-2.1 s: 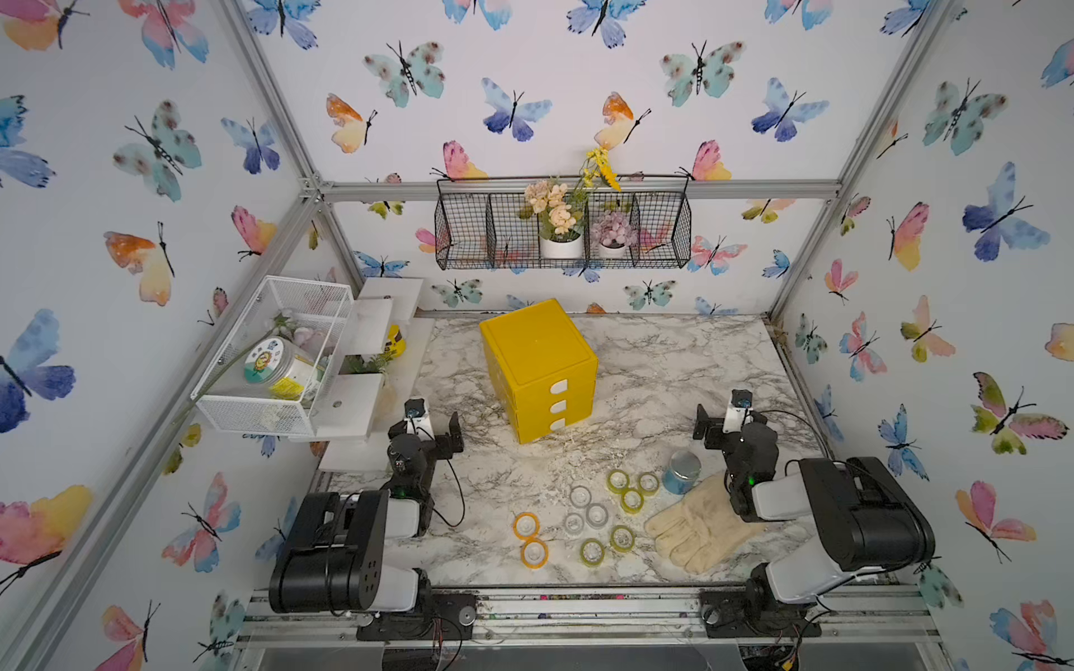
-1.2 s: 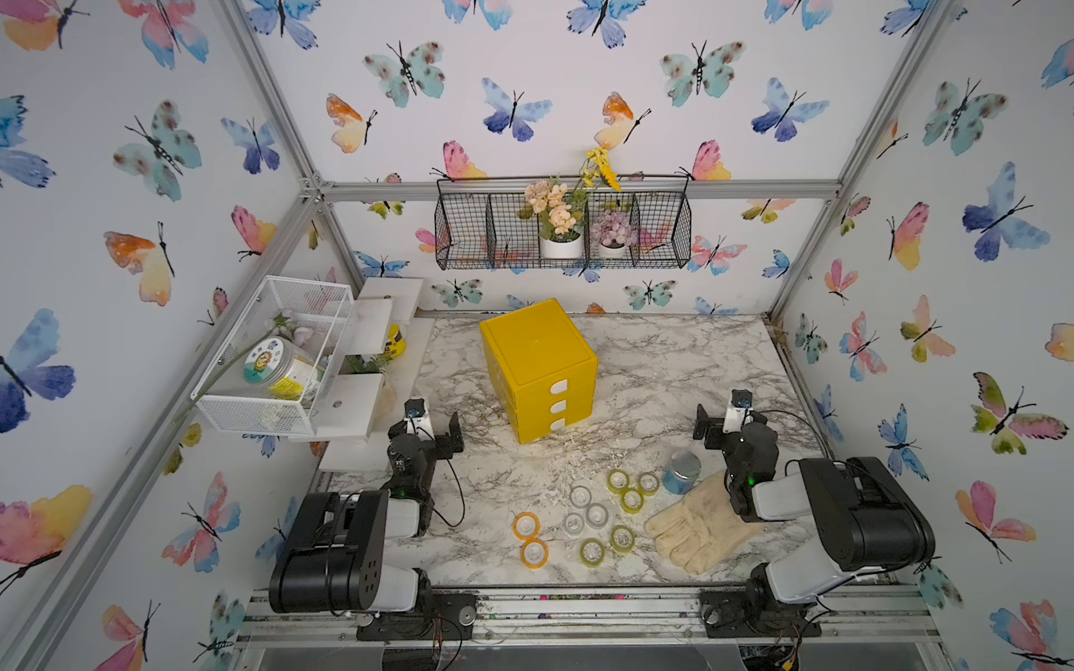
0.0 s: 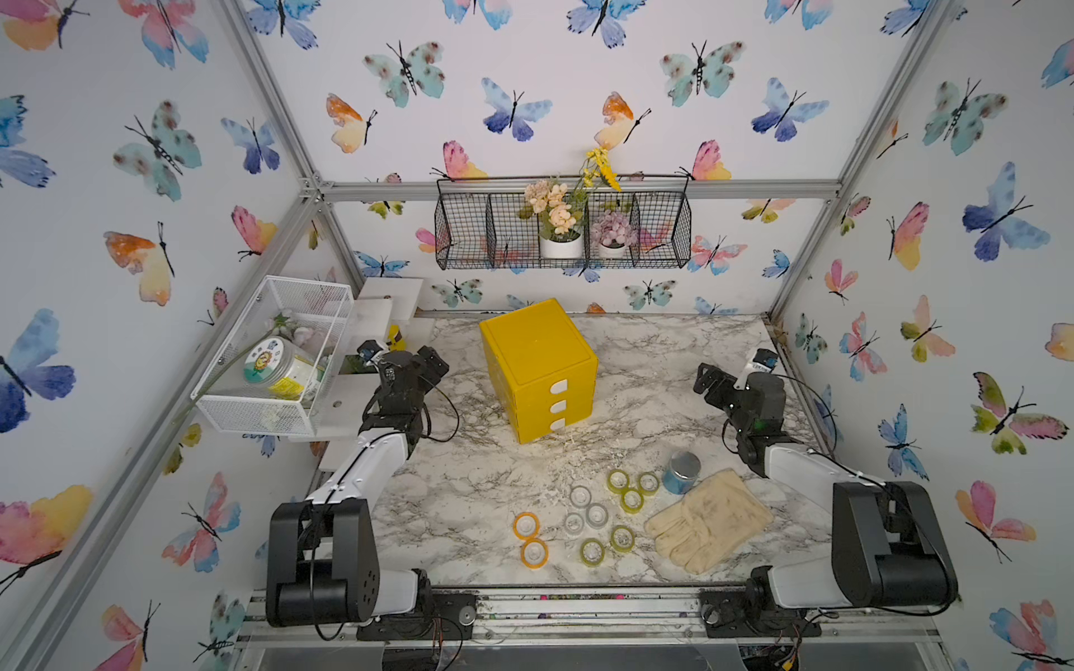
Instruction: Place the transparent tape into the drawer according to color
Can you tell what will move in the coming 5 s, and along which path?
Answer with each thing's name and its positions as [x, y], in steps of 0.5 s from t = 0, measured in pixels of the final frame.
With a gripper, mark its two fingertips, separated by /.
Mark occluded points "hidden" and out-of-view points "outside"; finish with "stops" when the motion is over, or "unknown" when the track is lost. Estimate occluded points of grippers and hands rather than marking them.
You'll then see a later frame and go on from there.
yellow drawer with white handle: [540, 349] [540, 349] [540, 347] [537, 337] [535, 335] [535, 335] [535, 335] [535, 335] [538, 337] [554, 352] [567, 363]
robot's left gripper: [402, 378]/[432, 350] [455, 384]/[484, 361] [464, 376]/[497, 355] [467, 363]/[501, 343] [478, 352]/[512, 334] stops
robot's right gripper: [700, 362]/[731, 377] [613, 374]/[636, 374] [588, 385]/[608, 383] [581, 349]/[602, 350] [582, 357]/[597, 366] [573, 352]/[579, 364] [567, 349]/[572, 362] [561, 354]/[565, 364] [564, 356]/[565, 364] [581, 373]/[582, 380] [597, 384]/[598, 391]

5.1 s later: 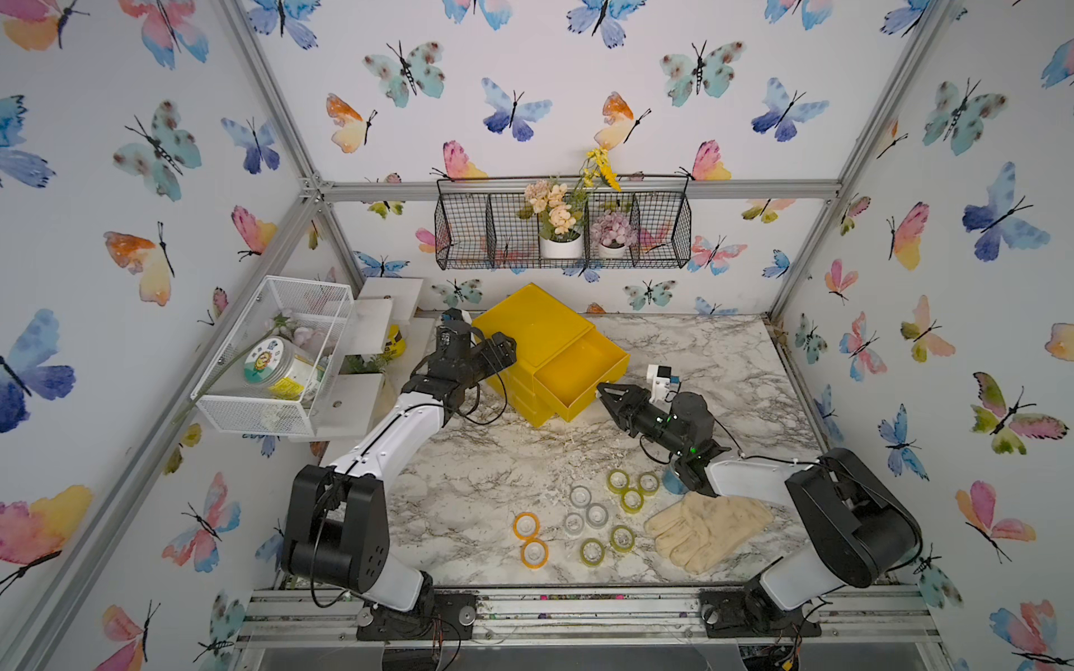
robot's left gripper: [484, 358]/[514, 342] [483, 358]/[515, 342] [478, 350]/[513, 332] [495, 384]/[533, 374] [487, 423]/[525, 417] [485, 429]/[525, 423] [486, 431]/[525, 425] [486, 431]/[526, 425] stops
robot's right gripper: [600, 386]/[601, 394] [608, 390]/[610, 401] [614, 393]/[624, 405] [614, 449]/[634, 448] [608, 528]/[631, 517] [609, 541]/[632, 528] [615, 539]/[627, 532] [612, 520]/[619, 516] [618, 450]/[625, 447] [606, 358]/[613, 356] [582, 352]/[588, 351]

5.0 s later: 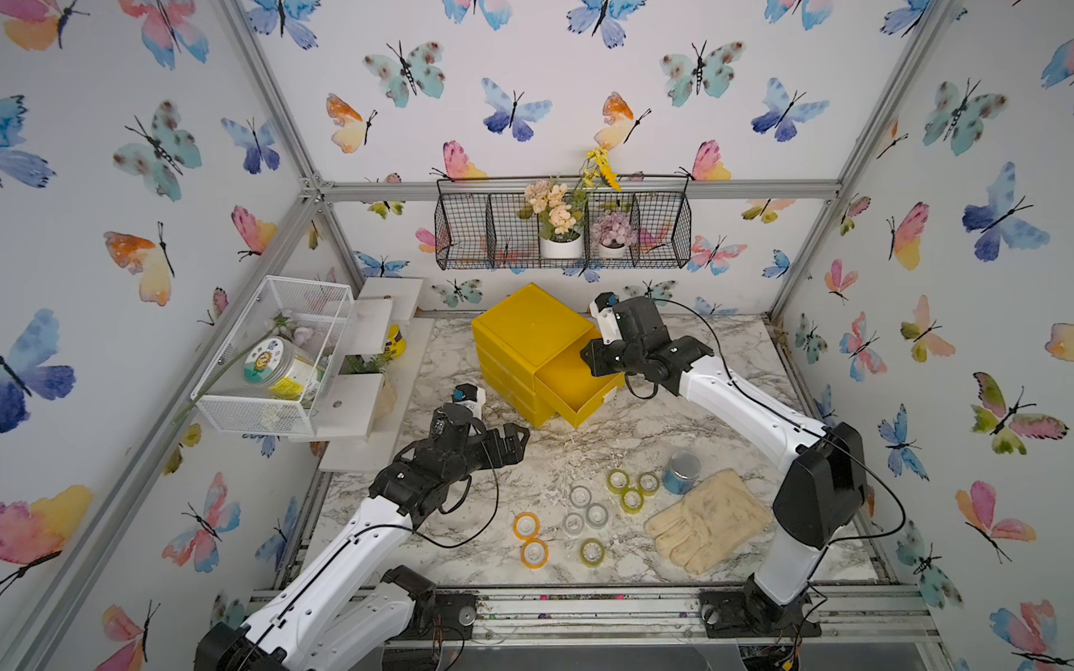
robot's left gripper: [489, 439]/[529, 433] [491, 441]/[531, 436] [511, 456]/[551, 459] [549, 511]/[585, 532] [574, 540]/[605, 573] [581, 544]/[606, 575] [585, 546]/[602, 570] [581, 539]/[596, 560] [600, 487]/[619, 505] [569, 374]/[591, 380] [572, 367]/[595, 370]
robot's right gripper: [582, 352]/[588, 351] [576, 352]/[592, 348] [596, 345]/[619, 340] [634, 383]/[660, 379] [637, 384]/[665, 381] [644, 385]/[673, 382] stops

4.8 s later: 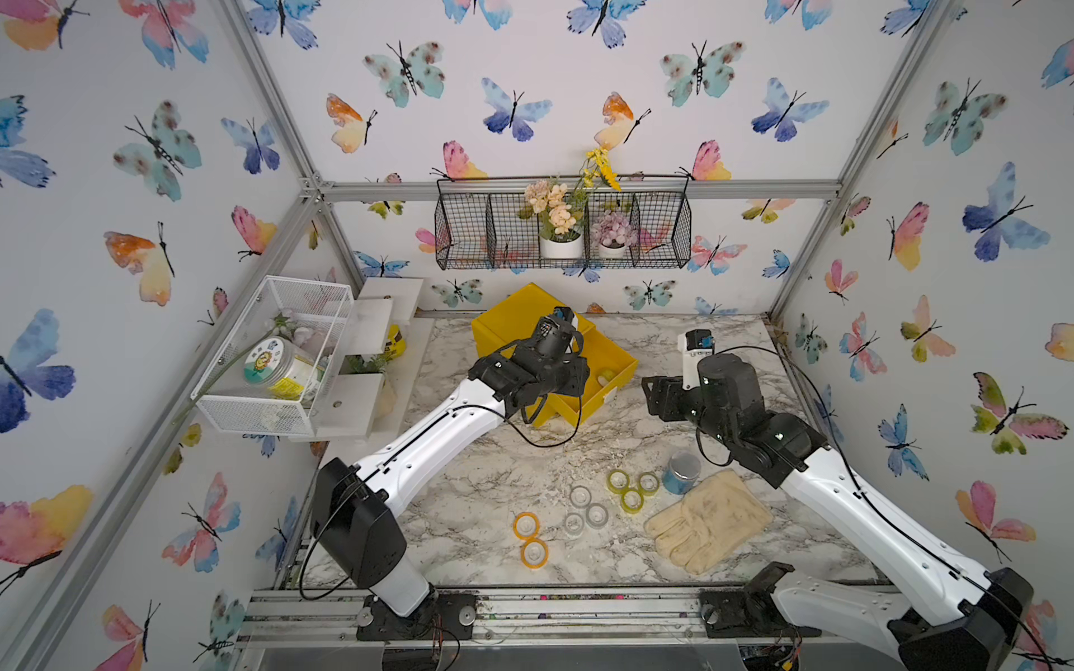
yellow-green tape roll: [631, 500] [631, 500] [631, 500] [631, 500] hidden hidden hidden hidden [611, 465] [595, 399] hidden
robot's left gripper: [566, 369]/[587, 372] [571, 370]/[597, 374] [566, 360]/[605, 367] [539, 400]/[583, 410] [521, 438]/[563, 446] [521, 438]/[564, 446] [522, 440]/[564, 448] [522, 440]/[564, 448] [507, 435]/[552, 440] stops
robot's right gripper: [645, 382]/[675, 381] [647, 385]/[677, 384] [651, 385]/[680, 384] [636, 415]/[662, 411] [615, 489]/[638, 483] [619, 507]/[644, 502] [614, 503]/[638, 496] [615, 501]/[634, 495] [602, 483]/[619, 475] [587, 411]/[604, 401] [584, 359]/[602, 354]

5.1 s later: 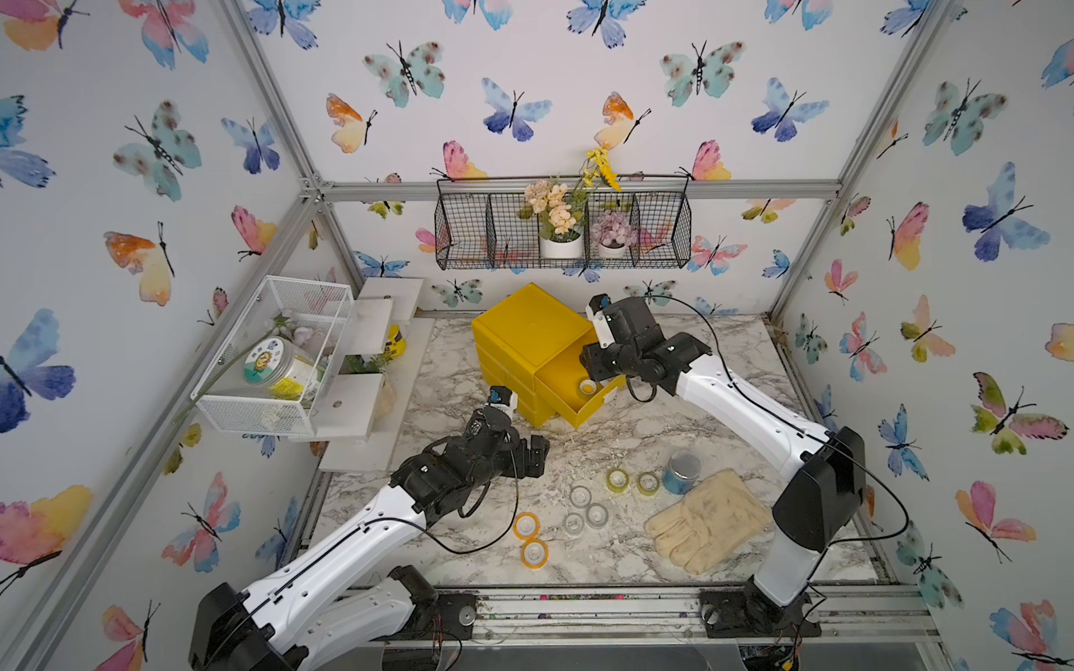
robot's left gripper: [504, 440]/[548, 445] [511, 445]/[554, 452] [525, 448]/[567, 457] [560, 455]/[601, 473] [590, 476]/[621, 495] [605, 475]/[632, 496] [605, 471]/[628, 489] [607, 473]/[624, 487] [612, 451]/[632, 464] [575, 382]/[598, 389] [570, 374]/[591, 378]
robot's right gripper: [582, 357]/[600, 351] [579, 358]/[602, 351] [590, 353]/[615, 346] [644, 390]/[673, 387] [663, 425]/[692, 426] [671, 422]/[701, 424] [676, 418]/[707, 420] stops

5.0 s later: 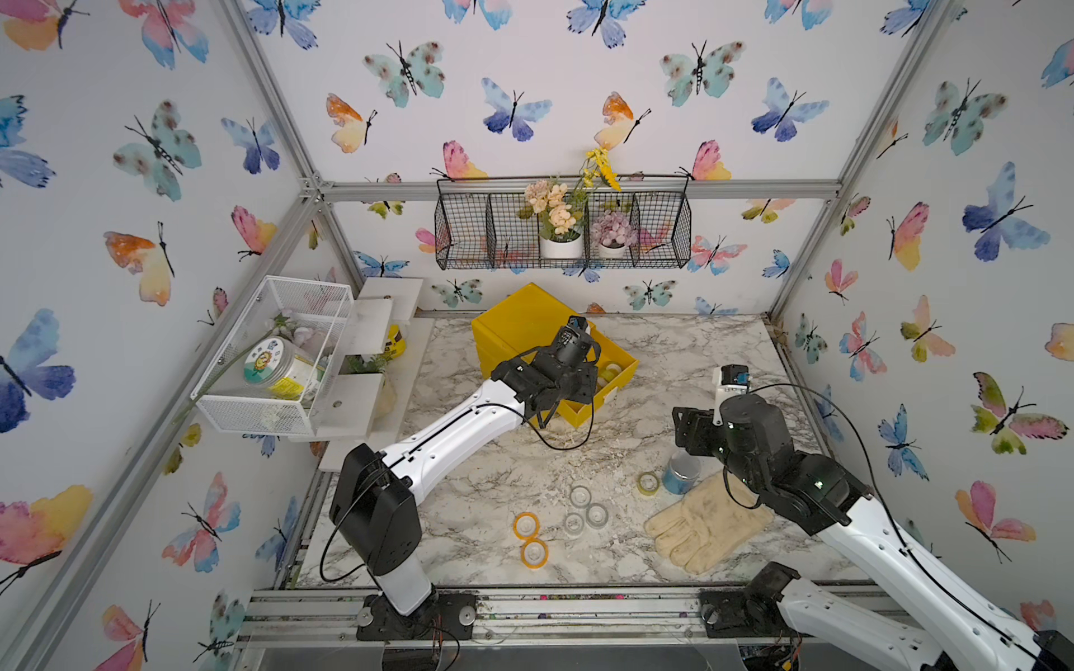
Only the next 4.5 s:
robot's left gripper: [570, 374]/[591, 378] [564, 372]/[598, 378] [545, 386]/[589, 396] [533, 419]/[577, 428] [531, 426]/[574, 435] [529, 426]/[573, 435] [528, 426]/[572, 434] [525, 433]/[568, 441] [521, 431]/[565, 439] [516, 429]/[561, 436]
robot's right gripper: [676, 412]/[709, 415] [674, 412]/[706, 414] [638, 470]/[662, 467] [634, 482]/[659, 480] [637, 480]/[664, 477] [636, 481]/[659, 478] [637, 475]/[656, 473] [642, 436]/[660, 435] [648, 392]/[667, 390] [598, 370]/[615, 366]

